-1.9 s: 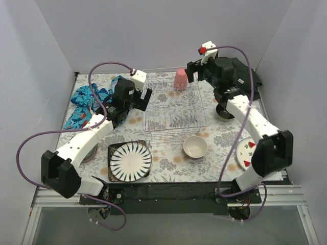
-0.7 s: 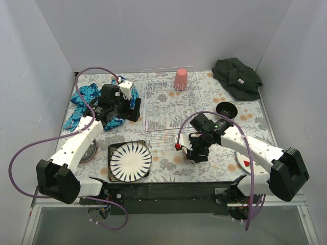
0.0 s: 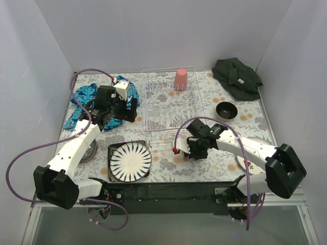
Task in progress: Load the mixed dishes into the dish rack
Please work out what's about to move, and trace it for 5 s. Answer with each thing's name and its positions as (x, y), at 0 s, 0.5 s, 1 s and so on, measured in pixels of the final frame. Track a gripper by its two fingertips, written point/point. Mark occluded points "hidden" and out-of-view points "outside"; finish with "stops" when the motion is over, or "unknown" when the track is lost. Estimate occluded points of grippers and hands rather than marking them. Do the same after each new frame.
red bowl with white interior: (195, 147) (186, 136) (172, 105) (166, 110) (163, 110) (165, 114) (170, 117) (178, 119) (183, 121) stops
robot's left gripper: (119, 110)/(137, 114) (119, 104)/(137, 108) (110, 96)/(129, 97) (105, 99)/(124, 101) (105, 100)/(123, 103) (106, 100)/(124, 103) (108, 100)/(126, 103) (110, 101)/(128, 103) stops
robot's right gripper: (195, 159)/(195, 158) (197, 157)/(197, 156) (173, 108)/(174, 108) (165, 108)/(165, 108) (163, 106)/(164, 107) (166, 111)/(166, 111) (173, 112)/(174, 113) (184, 107)/(187, 107) (213, 99)/(217, 97) (216, 113)/(219, 111) (220, 117)/(221, 116)

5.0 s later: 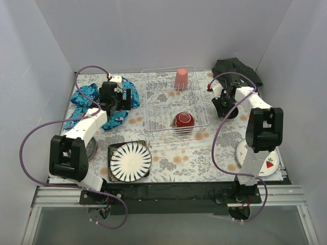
red bowl with white interior: (183, 122) (184, 122) (184, 122) (184, 122) (184, 122) (184, 122) (185, 123) (187, 123) (189, 123) stops
tan bowl with black interior: (228, 111) (219, 89) (192, 91) (161, 99) (156, 105) (155, 110) (158, 110) (164, 110) (171, 110) (174, 110) (169, 115)
robot's left gripper: (110, 103)/(128, 104) (109, 103)/(128, 104) (106, 105)/(124, 107) (102, 110)/(120, 114) (102, 107)/(120, 112) (102, 109)/(120, 114) (105, 110)/(123, 114) (109, 109)/(126, 113) (112, 109)/(129, 111) (109, 106)/(127, 108) (107, 111)/(125, 114)
robot's right gripper: (219, 117)/(221, 115) (221, 100)/(221, 100) (190, 93)/(190, 93) (160, 98)/(160, 98) (158, 102)/(158, 102) (157, 107)/(157, 107) (160, 107)/(161, 107) (170, 110)/(173, 108) (178, 104)/(179, 104) (180, 97)/(180, 97) (176, 109)/(176, 109)

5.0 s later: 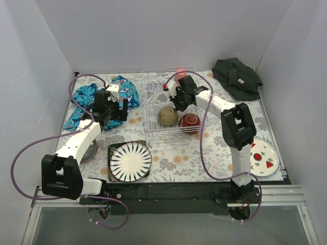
tan bowl with black interior: (168, 116) (162, 125) stops
robot's left gripper: (107, 111)/(125, 114) (106, 114)/(124, 117) (107, 117)/(124, 123) (114, 132)/(126, 140) (95, 132)/(109, 137) (87, 132)/(98, 135) (93, 140)/(101, 141) (116, 146)/(122, 148) (117, 151)/(122, 153) (119, 152)/(120, 153) (119, 147)/(120, 148)
robot's right gripper: (176, 109)/(176, 109) (174, 116)/(174, 116) (189, 98)/(198, 92) (198, 100)/(207, 97) (200, 106)/(208, 103) (198, 106)/(206, 104) (198, 106)/(206, 104) (198, 108)/(206, 107) (201, 111)/(209, 110) (201, 110)/(209, 109) (193, 106)/(200, 104)

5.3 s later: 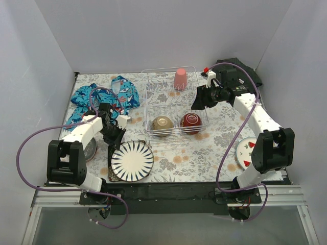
clear glass plate: (84, 148) (84, 148) (84, 148) (84, 148) (86, 146) (96, 139) (106, 132) (110, 131) (112, 132) (113, 132) (128, 116)
small black plate: (84, 148) (84, 148) (84, 148) (84, 148) (86, 146) (96, 139) (106, 132) (111, 130) (113, 131) stops
small orange plate: (84, 149) (84, 149) (84, 149) (84, 149) (87, 147) (97, 141) (107, 134) (111, 133) (113, 133) stops
robot's left gripper: (118, 148)/(119, 149) (107, 135)/(115, 138) (66, 132)/(77, 133) (63, 143)/(75, 143) (70, 148)/(77, 147) (86, 137)/(90, 137) (96, 132)/(98, 132) (99, 136)/(100, 136) (101, 138)/(102, 137) (102, 137)/(104, 137) (96, 119)/(106, 117)
robot's right gripper: (191, 108)/(198, 105) (191, 108)/(198, 105) (188, 109)/(195, 107) (187, 107)/(194, 105) (188, 106)/(194, 104) (185, 107)/(192, 104) (159, 103)/(164, 97) (126, 117)/(131, 112) (122, 124)/(127, 120) (125, 125)/(125, 124) (126, 117)/(126, 117)

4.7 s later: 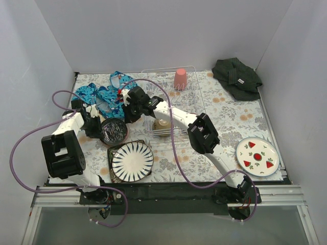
clear glass plate: (114, 132) (137, 105) (161, 79) hidden hidden hidden hidden (193, 73) (192, 76) hidden hidden
robot's left gripper: (103, 137)/(104, 137) (94, 100)/(104, 98) (94, 81)/(104, 79) (97, 83)/(106, 81) (99, 86)/(108, 83) (100, 89)/(109, 86) (101, 89)/(110, 87) (102, 93)/(111, 90) (102, 93)/(111, 89) (104, 93)/(113, 90) (106, 114)/(115, 110)
robot's right gripper: (126, 122)/(126, 122) (124, 107)/(124, 107) (160, 69)/(160, 69) (206, 67)/(206, 67) (205, 72)/(205, 72) (203, 74)/(203, 74) (200, 76)/(200, 76) (201, 75)/(201, 75) (199, 77)/(199, 77) (191, 85)/(195, 84) (179, 85)/(193, 80)

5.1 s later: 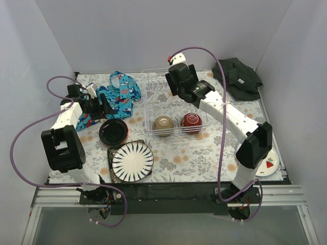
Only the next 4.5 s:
small black plate: (113, 132) (113, 132) (114, 132) (116, 126) (117, 123) (119, 118) (116, 117) (110, 130) (96, 136) (89, 137)
small orange plate: (114, 132) (114, 132) (115, 132) (119, 130) (120, 129) (120, 129) (120, 129) (122, 128) stops
robot's left gripper: (106, 116)/(115, 112) (101, 123)/(109, 121) (103, 124)/(105, 124) (103, 121)/(105, 121) (105, 115)/(106, 115) (106, 107)/(107, 107) (106, 105)/(107, 106) (106, 104)/(107, 104) (96, 126)/(106, 125) (85, 129)/(96, 128)
robot's right gripper: (178, 87)/(192, 82) (173, 101)/(186, 94) (171, 99)/(183, 92) (158, 100)/(166, 94) (138, 108)/(141, 103) (129, 107)/(131, 101) (127, 107)/(128, 106) (127, 110)/(127, 107) (129, 109)/(129, 107) (131, 105)/(130, 101)

